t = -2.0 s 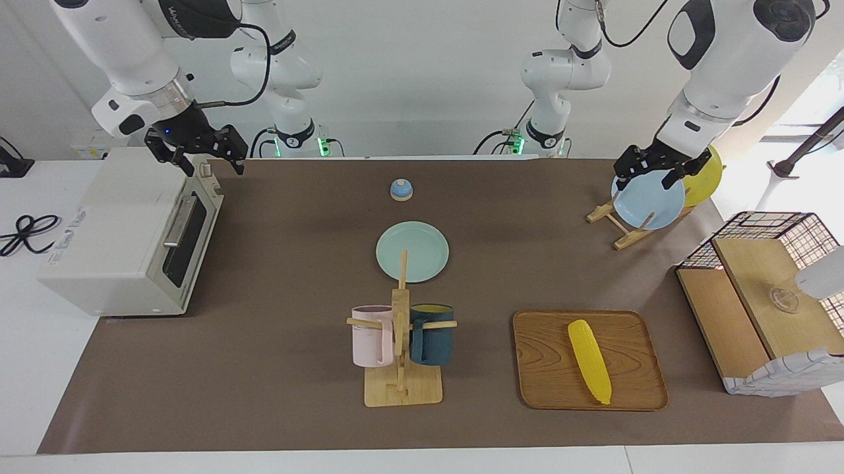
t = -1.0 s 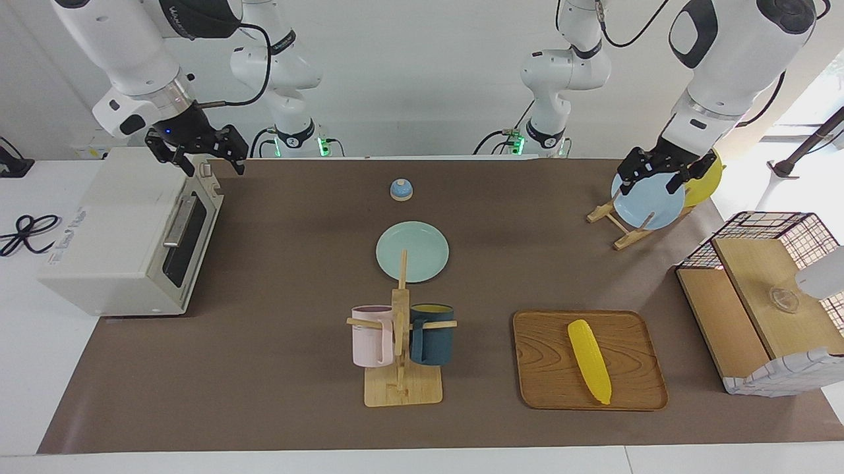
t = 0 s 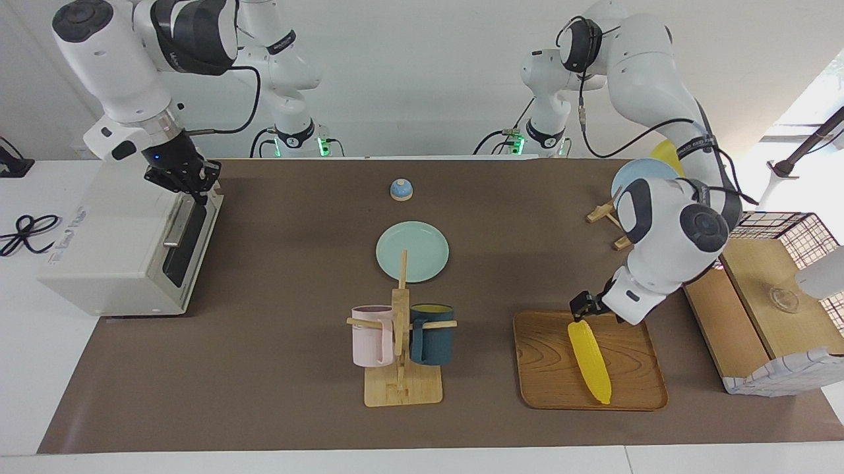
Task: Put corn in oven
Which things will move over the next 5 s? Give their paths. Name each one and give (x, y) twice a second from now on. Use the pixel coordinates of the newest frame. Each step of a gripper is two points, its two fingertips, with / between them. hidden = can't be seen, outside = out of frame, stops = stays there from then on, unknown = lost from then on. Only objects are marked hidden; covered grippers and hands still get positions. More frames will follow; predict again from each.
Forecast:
yellow corn cob: (589, 361) (589, 361) (591, 362) (589, 354) (542, 299) (489, 251) (433, 249) (417, 253) stops
oven door with glass window: (186, 240) (186, 240) (186, 240) (186, 240) (189, 240) (193, 240) (211, 247) (226, 255) (229, 258) stops
robot's left gripper: (580, 322)/(619, 322) (573, 351)/(612, 351) (575, 357)/(611, 357) (575, 359)/(598, 358) (549, 305)/(572, 304) (460, 246)/(483, 244) (422, 246)/(443, 246) (405, 254)/(425, 255) (404, 253)/(424, 254) (403, 253)/(437, 253) (473, 253)/(510, 250)
robot's right gripper: (198, 206)/(198, 206) (183, 212)/(183, 213) (176, 218)/(176, 218) (175, 219)/(175, 219) (183, 220)/(183, 220) (213, 226)/(213, 226) (244, 241)/(244, 241) (263, 255)/(263, 255) (267, 261)/(268, 261) (269, 263)/(270, 263) (292, 261)/(293, 261)

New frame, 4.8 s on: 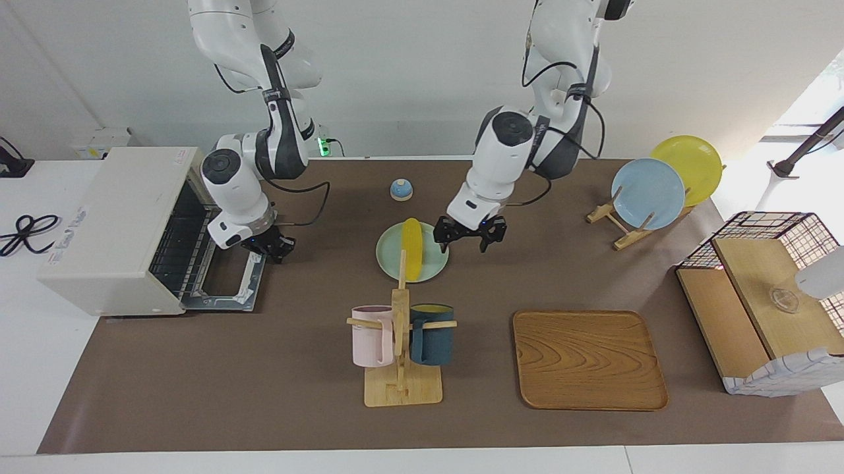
yellow corn cob: (411, 250) (411, 250) (411, 250) (411, 250) (411, 250) (412, 250) (410, 248) (394, 244) (351, 240) (296, 236) (246, 228)
pale green plate: (411, 252) (411, 252) (411, 252) (411, 252) (411, 252) (411, 252) (409, 250) (397, 246) (361, 242) (306, 240) (256, 233)
robot's left gripper: (444, 253)/(480, 252) (533, 248)/(571, 244) (595, 213)/(636, 211) (596, 194)/(637, 191) (612, 189)/(653, 187) stops
robot's right gripper: (284, 261)/(284, 261) (313, 250)/(321, 251) (366, 234)/(402, 232) (428, 239)/(464, 239) (434, 250)/(466, 250) (434, 253)/(457, 253) (442, 250)/(445, 250) (432, 244)/(433, 244) (406, 243)/(407, 244) (343, 244)/(344, 244) (274, 235)/(275, 235)

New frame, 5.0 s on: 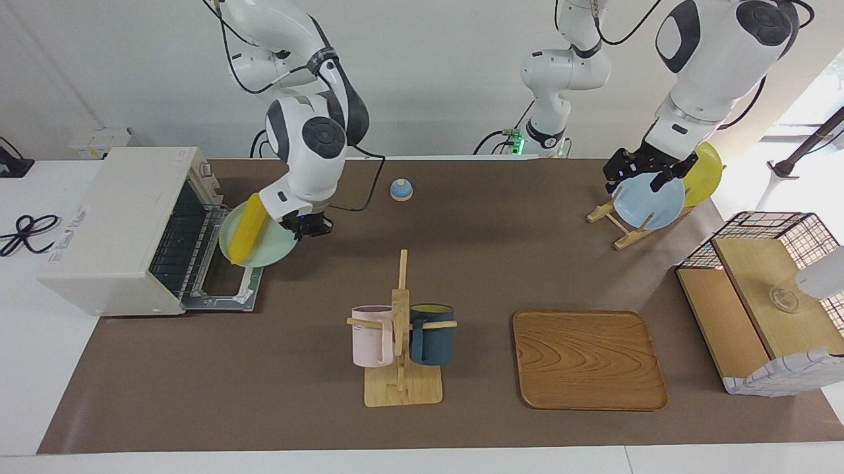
yellow corn cob: (248, 228) (196, 229) (178, 241) (185, 240) (189, 240) (192, 239) (193, 238) (193, 238) (193, 238) (188, 237) (173, 233)
pale green plate: (259, 233) (209, 232) (193, 242) (188, 242) (189, 242) (190, 242) (190, 242) (190, 242) (190, 242) (186, 241) (171, 237)
oven door with glass window: (232, 259) (232, 259) (232, 259) (232, 259) (232, 259) (232, 259) (232, 259) (232, 259) (232, 259) (226, 256) (210, 247)
robot's right gripper: (276, 235)/(277, 236) (234, 235)/(235, 235) (228, 244)/(229, 244) (218, 242)/(227, 243) (217, 240)/(231, 242) (257, 243)/(257, 243) (281, 259)/(281, 259) (278, 265)/(279, 265) (267, 264)/(268, 264) (265, 261)/(265, 261) (236, 244)/(236, 244)

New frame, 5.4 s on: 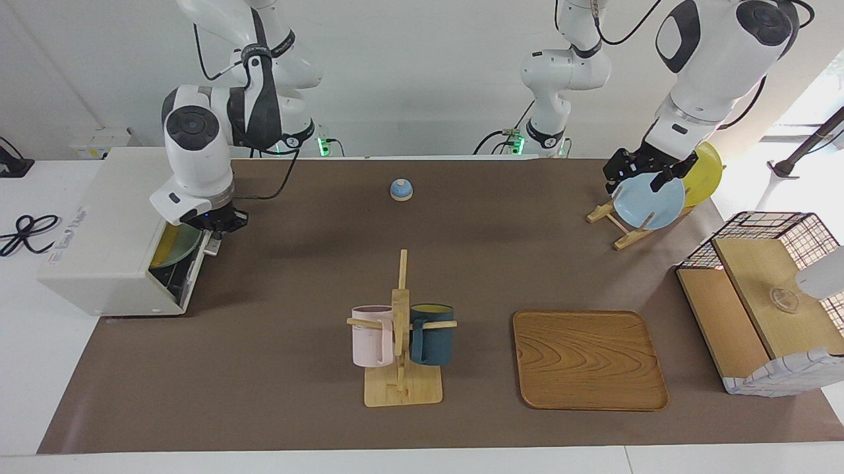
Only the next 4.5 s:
robot's right gripper: (210, 234)/(211, 234) (196, 224)/(196, 224) (186, 214)/(186, 214) (192, 211)/(199, 211) (206, 195)/(248, 191) (214, 185)/(261, 183) (212, 183)/(259, 181) (208, 182)/(255, 181) stops

